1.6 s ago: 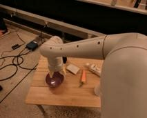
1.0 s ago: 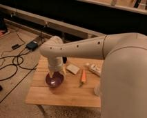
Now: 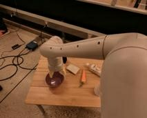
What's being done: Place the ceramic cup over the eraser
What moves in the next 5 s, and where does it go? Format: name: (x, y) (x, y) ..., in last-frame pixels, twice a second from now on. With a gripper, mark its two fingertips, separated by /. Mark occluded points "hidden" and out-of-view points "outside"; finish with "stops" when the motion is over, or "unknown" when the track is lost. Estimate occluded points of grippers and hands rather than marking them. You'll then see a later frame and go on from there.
white ceramic cup: (101, 89) (101, 89) (101, 89) (101, 89) (101, 89) (101, 89) (101, 89) (101, 89) (101, 89) (98, 86) (93, 78)
robot's right gripper: (51, 77)/(66, 76) (51, 77)/(66, 76) (55, 77)/(70, 75) (68, 75)/(82, 75) (80, 75)/(94, 77) (92, 78)/(106, 82) (95, 80)/(109, 85) (97, 82)/(112, 87) (96, 84)/(108, 89) (100, 84)/(102, 85) (94, 74)/(95, 75)

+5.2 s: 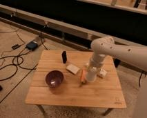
white ceramic cup: (91, 75) (85, 68) (79, 61) (73, 54) (71, 50) (68, 48) (65, 49) (64, 51) (65, 54) (64, 57) (65, 58)
robot's right gripper: (91, 71)/(92, 71) (83, 62)/(84, 62) (77, 57)/(78, 57) (74, 52)/(75, 52) (71, 48)/(72, 48) (68, 46)/(68, 45) (64, 47)/(64, 47) (64, 49)/(65, 49) (65, 53)/(66, 52) (63, 56)/(67, 55) (60, 59)/(70, 55)

